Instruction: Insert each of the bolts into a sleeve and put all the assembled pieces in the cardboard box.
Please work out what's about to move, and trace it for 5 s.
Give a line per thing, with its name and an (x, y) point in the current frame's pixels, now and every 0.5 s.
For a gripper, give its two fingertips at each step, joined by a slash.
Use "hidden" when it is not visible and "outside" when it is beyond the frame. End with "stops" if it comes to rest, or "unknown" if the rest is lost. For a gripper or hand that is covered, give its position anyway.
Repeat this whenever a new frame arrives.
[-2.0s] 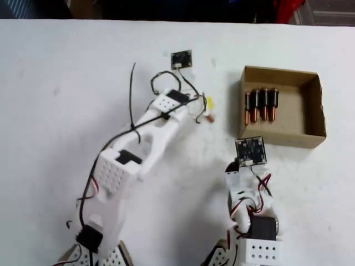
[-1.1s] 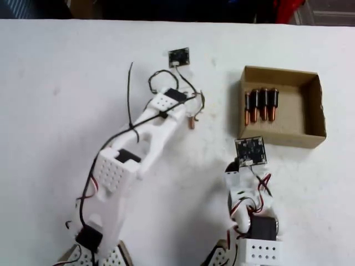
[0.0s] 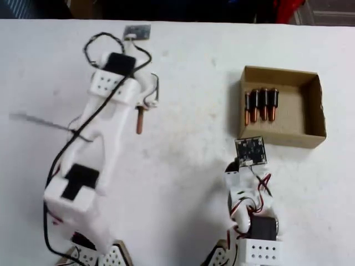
copper bolt: (141, 117) (126, 132) (116, 154) (118, 167) (122, 172) (126, 174) (126, 174) (125, 173) (123, 149) (124, 122) (132, 100)
black sleeve: (238, 165) (238, 165) (238, 165) (238, 165) (238, 165) (238, 165) (238, 165) (238, 165) (212, 158) (185, 149) (173, 141)
left gripper: (138, 104)/(146, 105) (125, 119)/(134, 121) (115, 141)/(124, 143) (117, 155)/(125, 157) (119, 159)/(129, 161) (121, 161)/(135, 163) (125, 162)/(135, 164) (125, 161)/(134, 163) (121, 140)/(130, 142) (120, 116)/(131, 118) (126, 94)/(138, 96)
right gripper: (233, 162)/(243, 161) (233, 163)/(243, 161) (233, 163)/(243, 161) (233, 163)/(243, 161) (233, 163)/(243, 161) (233, 163)/(243, 161) (233, 163)/(243, 161) (233, 163)/(243, 161) (205, 156)/(216, 152) (177, 147)/(188, 141) (165, 139)/(177, 132)

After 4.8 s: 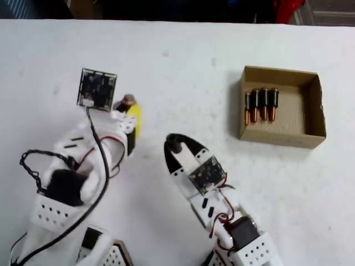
copper bolt: (129, 109) (136, 86) (154, 94) (169, 101) (170, 107) (169, 112) (170, 120) (171, 128) (171, 133) (172, 137) (175, 138)
black sleeve: (174, 144) (171, 137) (171, 137) (172, 137) (172, 138) (172, 138) (172, 138) (172, 139) (172, 138) stops
left gripper: (123, 103)/(135, 105) (129, 81)/(143, 83) (148, 88)/(161, 91) (164, 94)/(177, 99) (164, 100)/(177, 104) (163, 106)/(177, 110) (164, 115)/(177, 119) (165, 122)/(177, 125) (153, 115)/(180, 123) (148, 108)/(185, 120) (125, 100)/(143, 106)
right gripper: (166, 141)/(177, 135) (164, 135)/(176, 128) (164, 135)/(177, 128) (164, 135)/(177, 129) stops

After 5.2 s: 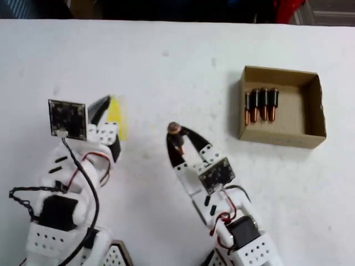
copper bolt: (177, 138) (184, 135) (191, 131) (212, 132) (236, 133) (253, 130) hidden hidden (286, 106) hidden (286, 105)
black sleeve: (177, 139) (184, 135) (191, 132) (211, 132) (236, 132) (262, 119) hidden hidden (286, 101) hidden (286, 100)
left gripper: (109, 96)/(114, 97) (92, 116)/(96, 117) (75, 137)/(78, 138) (88, 154)/(93, 154) (100, 171)/(104, 172) (101, 174)/(106, 175) stops
right gripper: (169, 134)/(183, 127) (176, 131)/(190, 125) (183, 127)/(197, 122) (204, 126)/(218, 123) (229, 126)/(243, 124) (255, 113)/(270, 113) (278, 95)/(290, 96) (281, 96)/(293, 98) (281, 99)/(292, 101) (281, 97)/(294, 99) (281, 93)/(296, 96)

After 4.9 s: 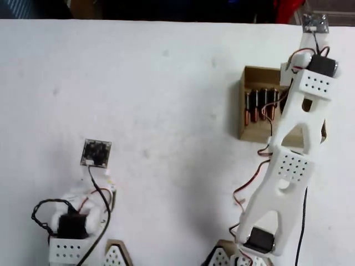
right gripper: (282, 94)/(297, 96) (276, 90)/(292, 92) (274, 84)/(290, 85) (270, 96)/(289, 97) (254, 125)/(269, 125) (242, 142)/(252, 141) (240, 154)/(247, 152) (234, 164)/(241, 162) (229, 178)/(236, 176) (227, 185)/(234, 183) (229, 184)/(236, 183)

